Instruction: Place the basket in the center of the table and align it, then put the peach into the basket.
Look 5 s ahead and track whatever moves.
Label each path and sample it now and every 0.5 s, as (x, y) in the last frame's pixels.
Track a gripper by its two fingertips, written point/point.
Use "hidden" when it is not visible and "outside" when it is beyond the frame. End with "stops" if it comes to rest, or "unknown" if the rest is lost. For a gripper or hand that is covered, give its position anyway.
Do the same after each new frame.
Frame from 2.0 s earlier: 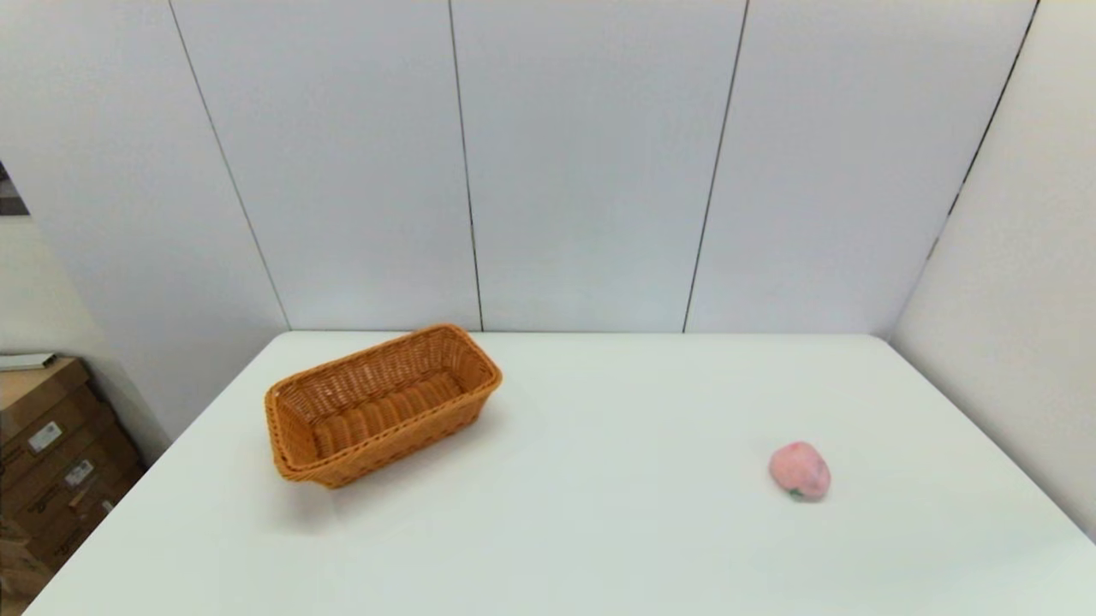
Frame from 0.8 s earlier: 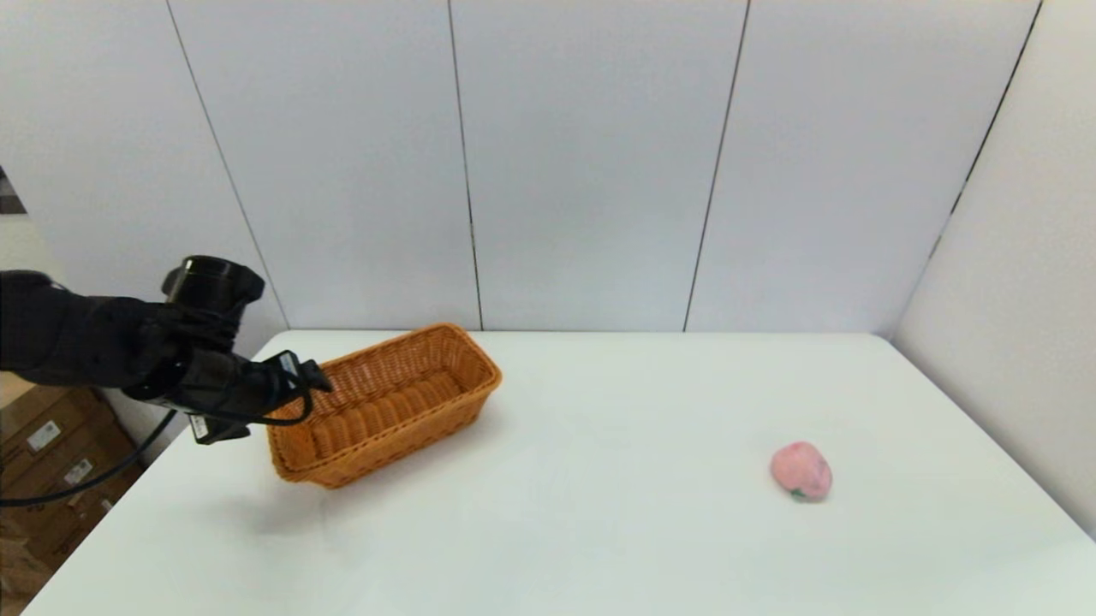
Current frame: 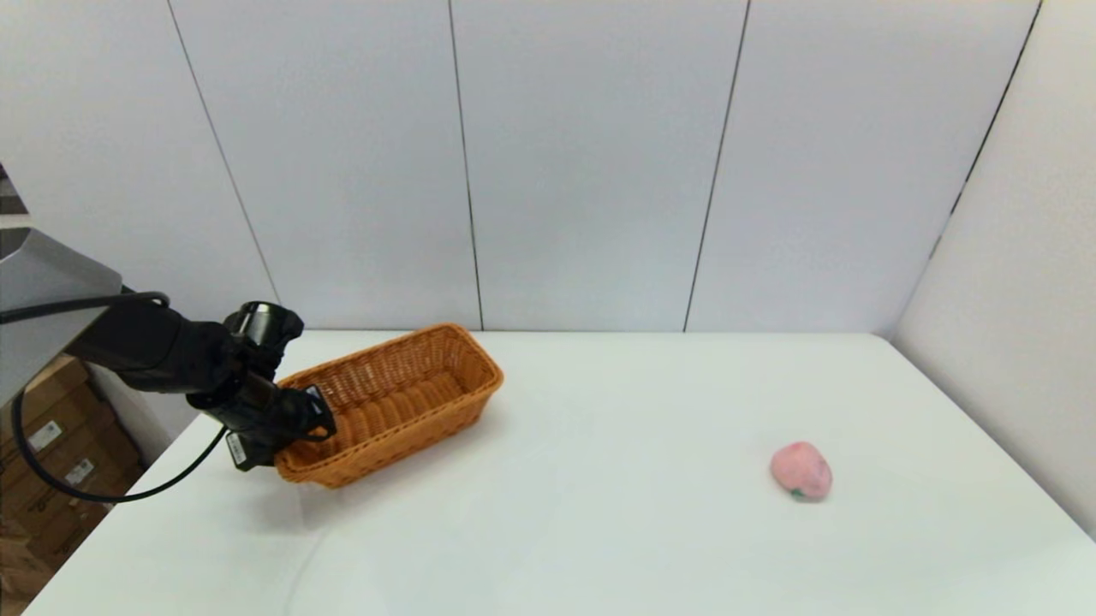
brown wicker basket: (385, 407) (401, 401) (442, 400) (516, 408) (597, 444) (625, 465) stops
robot's left gripper: (289, 465)/(333, 436) (316, 447)/(327, 439) (342, 430)/(350, 423) (403, 434)/(411, 427) (507, 453)/(516, 450) (508, 480)/(518, 477) (490, 473)/(528, 462) (440, 413)/(503, 398) (225, 363)/(320, 335) outside/(41, 541) outside

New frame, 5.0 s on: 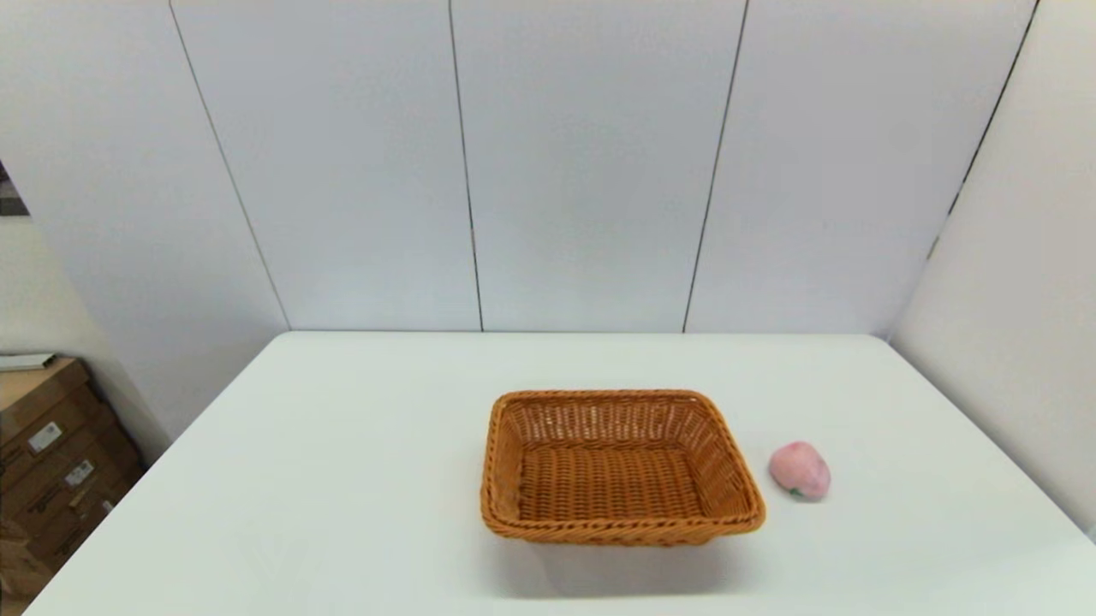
pink peach: (800, 471) (800, 471) (800, 471) (800, 471) (800, 471) (800, 471) (800, 470) (802, 465) (803, 444) (754, 398) (683, 414)
robot's right gripper: outside outside outside (1012, 514)/outside (827, 458)/(926, 480) (785, 450)/(874, 470) (773, 458)/(853, 477) (797, 469)/(818, 474) (810, 439)/(814, 440) (768, 384)/(771, 385) (676, 418)/(679, 418)

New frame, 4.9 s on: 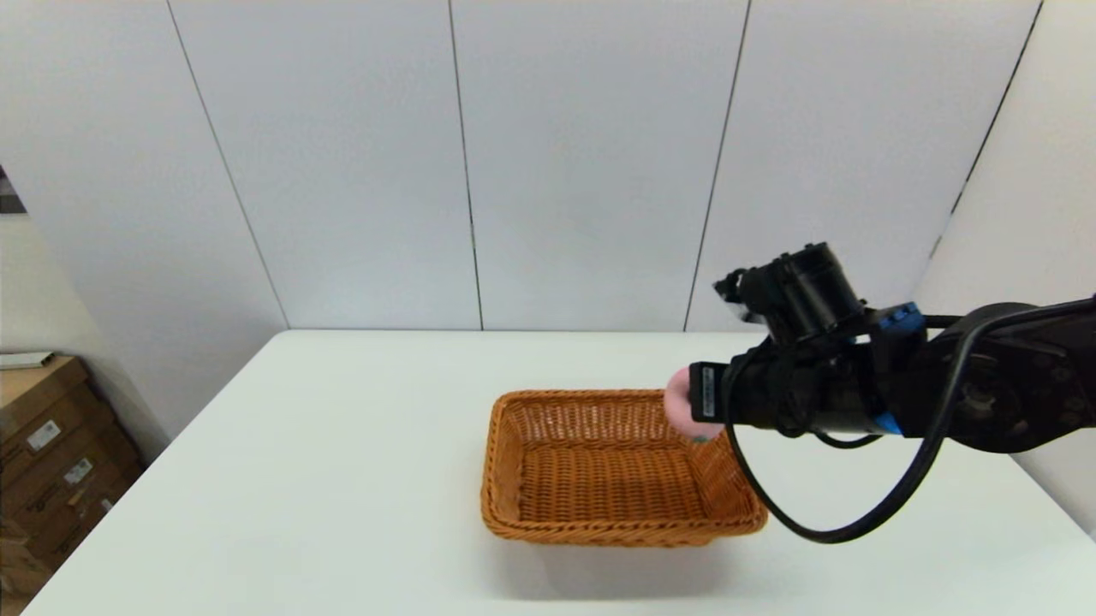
pink peach: (695, 402) (652, 445) (649, 477) stops
robot's right gripper: (696, 403)/(700, 403) (636, 445)/(670, 444) (621, 443)/(681, 443) (698, 386)/(767, 401) (861, 368)/(939, 394) (925, 389)/(1007, 412) (962, 422)/(1042, 443) (989, 445)/(1071, 460) (1024, 558)/outside outside outside

